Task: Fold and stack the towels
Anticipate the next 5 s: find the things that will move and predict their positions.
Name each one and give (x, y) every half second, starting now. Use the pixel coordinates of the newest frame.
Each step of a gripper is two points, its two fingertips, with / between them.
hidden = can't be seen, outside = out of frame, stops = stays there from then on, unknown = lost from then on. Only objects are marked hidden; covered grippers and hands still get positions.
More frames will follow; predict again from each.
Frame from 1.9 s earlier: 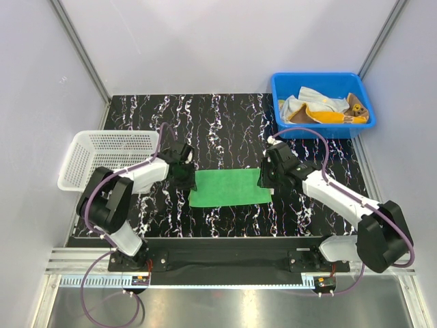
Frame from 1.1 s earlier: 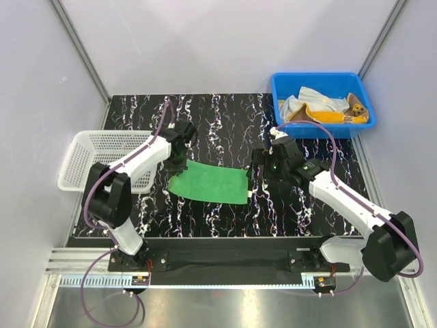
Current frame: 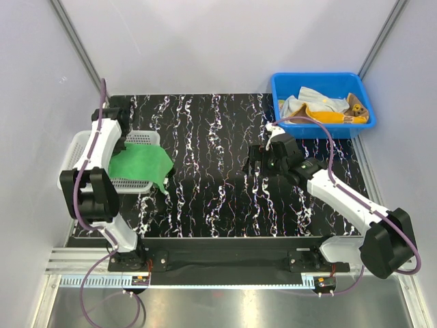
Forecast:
green towel: (138, 164) (134, 163) (124, 168) (118, 167) stops
orange and brown bear towel: (330, 114) (330, 114) (330, 114) (330, 114) (330, 114) (330, 114) (330, 114) (329, 111) (307, 92) (260, 180) (256, 188)
robot's left gripper: (105, 157)/(105, 157) (94, 158)/(94, 158) (93, 162)/(93, 162) (85, 159)/(85, 159) (75, 155)/(93, 153) (140, 127)/(166, 129) (172, 152)/(195, 156) (178, 151)/(199, 155) (176, 149)/(198, 153) (191, 155)/(207, 163) (233, 168)/(245, 179)
robot's right gripper: (244, 169)/(264, 168) (244, 170)/(263, 168) (245, 170)/(264, 167) (244, 171)/(263, 167) (244, 167)/(263, 164) (279, 101)/(302, 107) (300, 109)/(318, 111) (325, 98)/(325, 98) (325, 73)/(325, 73) (282, 156)/(282, 156) (278, 170)/(278, 170)

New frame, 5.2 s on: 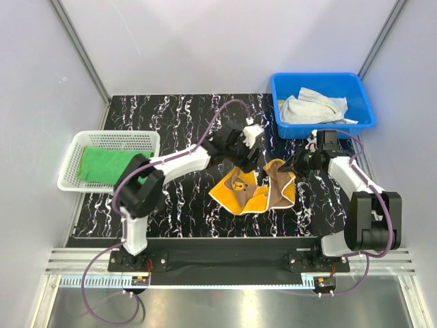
orange and brown bear towel: (255, 189) (255, 189) (244, 195) (232, 201) (224, 204) (216, 206) (214, 206) (214, 206) (214, 206) (215, 206) (219, 195)
robot's left gripper: (245, 155)/(257, 167) (255, 157)/(266, 169) (237, 172)/(242, 174) (193, 184)/(201, 185) (197, 166)/(208, 169) (207, 172)/(216, 175) (213, 167)/(220, 170) (218, 172)/(218, 172) (218, 172)/(218, 172) (213, 173)/(213, 173) (209, 167)/(209, 167)
robot's right gripper: (279, 170)/(281, 172) (288, 173)/(292, 176) (285, 187)/(286, 188) (243, 190)/(244, 190) (247, 169)/(249, 170) (253, 174)/(257, 174) (254, 174)/(259, 175) (252, 180)/(259, 183) (250, 179)/(255, 183) (256, 175)/(256, 175) (265, 165)/(265, 165)

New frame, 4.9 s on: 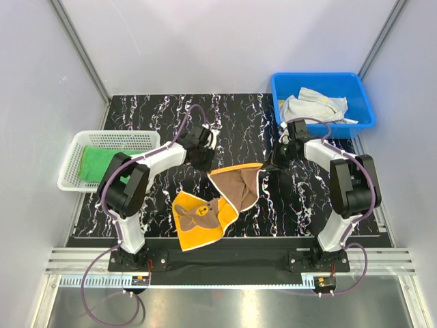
orange and brown bear towel: (218, 204) (224, 161) (232, 127) (232, 155) (226, 181) (223, 175) (221, 170) (219, 182) (220, 185) stops
robot's left gripper: (210, 171)/(210, 171) (203, 120)/(203, 120) (185, 94)/(185, 94) (180, 112)/(180, 112) (194, 100)/(194, 100) (194, 108)/(194, 108) (193, 118)/(193, 118) (189, 152)/(189, 152) (187, 169)/(187, 169) (178, 185)/(182, 187) (186, 180)/(192, 183)
robot's right gripper: (263, 168)/(263, 168) (268, 121)/(268, 121) (266, 89)/(266, 89) (290, 130)/(290, 130) (268, 112)/(268, 112) (254, 113)/(254, 113) (254, 126)/(254, 126) (251, 165)/(251, 165) (250, 182)/(250, 182) (249, 202)/(253, 201) (245, 188)/(248, 188)

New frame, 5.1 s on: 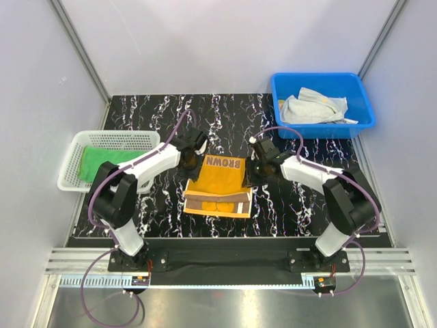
robot's left gripper: (189, 179)/(195, 180) (191, 195)/(196, 197) (186, 193)/(192, 195) (180, 188)/(188, 188) (185, 195)/(192, 194) (192, 205)/(198, 204) (195, 206)/(197, 205) (196, 200)/(196, 200) (198, 197)/(198, 197) (198, 209)/(198, 209) (203, 213)/(203, 213)
robot's right gripper: (243, 186)/(247, 186) (248, 200)/(251, 200) (250, 196)/(254, 196) (249, 178)/(252, 178) (255, 180)/(259, 180) (257, 198)/(261, 199) (258, 199)/(258, 199) (258, 197)/(258, 197) (259, 192)/(259, 192) (262, 201)/(262, 201) (264, 199)/(264, 199)

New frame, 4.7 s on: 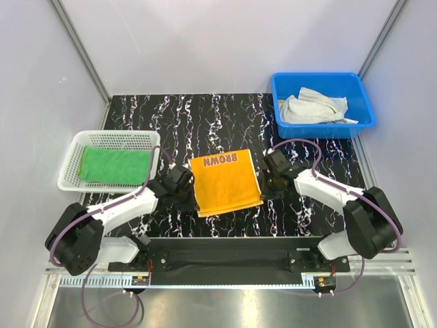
orange and brown bear towel: (225, 183) (226, 187) (227, 186) (228, 188) (228, 189) (228, 190) (227, 191) stops
robot's left gripper: (199, 208)/(199, 208) (203, 218)/(203, 218) (206, 201)/(206, 201) (204, 220)/(204, 220) (205, 220)/(205, 220) (198, 185)/(207, 184) (188, 168)/(196, 169) (189, 163)/(197, 165) (193, 169)/(193, 169) (192, 169)/(192, 169) (192, 160)/(198, 162)
robot's right gripper: (262, 198)/(262, 198) (265, 204)/(265, 204) (259, 184)/(259, 184) (269, 207)/(269, 207) (269, 206)/(269, 206) (264, 195)/(269, 196) (259, 204)/(262, 205) (243, 186)/(247, 187) (207, 204)/(207, 204) (193, 216)/(194, 216) (215, 173)/(223, 170)

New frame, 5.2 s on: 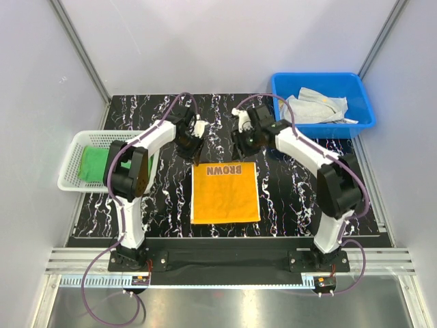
orange and brown bear towel: (225, 193) (225, 193) (225, 193) (227, 188) (233, 179) (234, 176) (235, 176) (235, 176) (231, 173) (227, 170) (227, 171)
robot's left gripper: (191, 162)/(198, 164) (190, 163)/(197, 166) (191, 162)/(194, 164) (193, 163)/(193, 163) (192, 153)/(192, 153) (195, 145)/(198, 146) (197, 150)/(201, 153) (198, 154)/(201, 155) (197, 151)/(197, 151) (193, 145)/(193, 145) (193, 154)/(193, 154)
robot's right gripper: (233, 160)/(238, 157) (250, 161)/(255, 158) (250, 163)/(254, 161) (252, 163)/(252, 163) (256, 148)/(256, 148) (256, 143)/(256, 143) (256, 144)/(256, 144) (256, 145)/(256, 145) (255, 143)/(255, 143) (257, 145)/(257, 145) (259, 150)/(259, 150)

